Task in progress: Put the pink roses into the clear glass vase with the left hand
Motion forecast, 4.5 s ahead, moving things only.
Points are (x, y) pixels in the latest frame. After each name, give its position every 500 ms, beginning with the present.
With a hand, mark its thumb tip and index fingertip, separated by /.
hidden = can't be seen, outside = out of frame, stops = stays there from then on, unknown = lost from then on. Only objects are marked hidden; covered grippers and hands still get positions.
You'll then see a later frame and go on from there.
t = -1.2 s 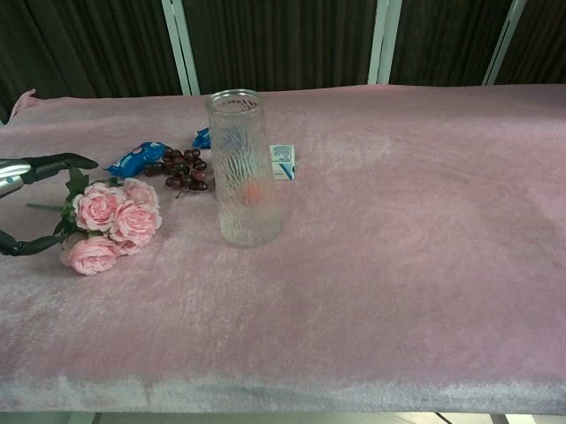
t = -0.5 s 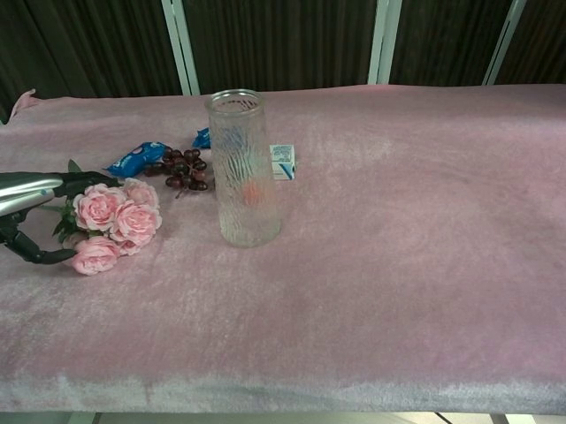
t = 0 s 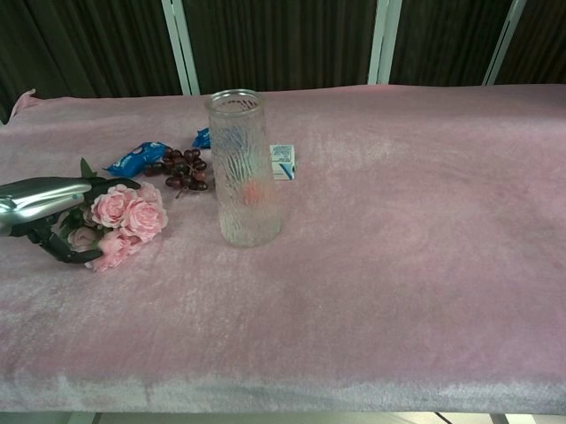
pink rose bouquet: (113, 222) (116, 222) (85, 158) (67, 31) (140, 24) (203, 26) (231, 23) (234, 28) (244, 42) (247, 46)
left robot hand: (102, 253)/(140, 186) (119, 241)/(130, 189) (102, 174)/(98, 121) (56, 3)/(58, 0) outside outside outside outside (236, 16)/(237, 2) (229, 49)/(224, 8)

